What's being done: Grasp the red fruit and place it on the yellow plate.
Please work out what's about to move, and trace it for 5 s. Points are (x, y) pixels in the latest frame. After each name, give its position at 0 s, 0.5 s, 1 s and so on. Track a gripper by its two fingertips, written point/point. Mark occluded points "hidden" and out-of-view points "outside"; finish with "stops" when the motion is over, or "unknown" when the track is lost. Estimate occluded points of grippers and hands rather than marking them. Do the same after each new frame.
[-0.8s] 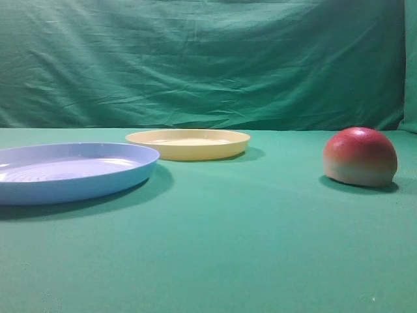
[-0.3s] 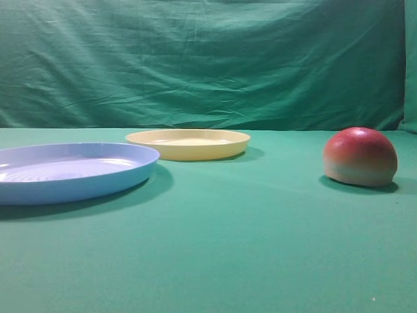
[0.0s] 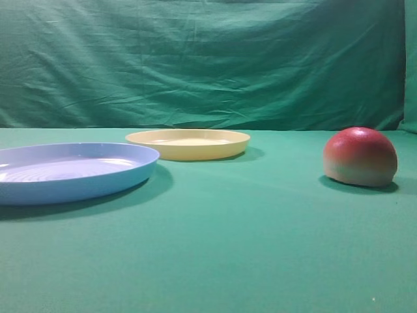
red fruit: (360, 157) (360, 157) (360, 157) (360, 157) (360, 157) (360, 157) (360, 157) (348, 151) (287, 122) (226, 92) (200, 100)
black robot gripper: outside outside outside outside outside outside outside (319, 146)/(374, 141) (264, 123)/(309, 119) (208, 101)/(244, 96) (191, 65)/(221, 62)

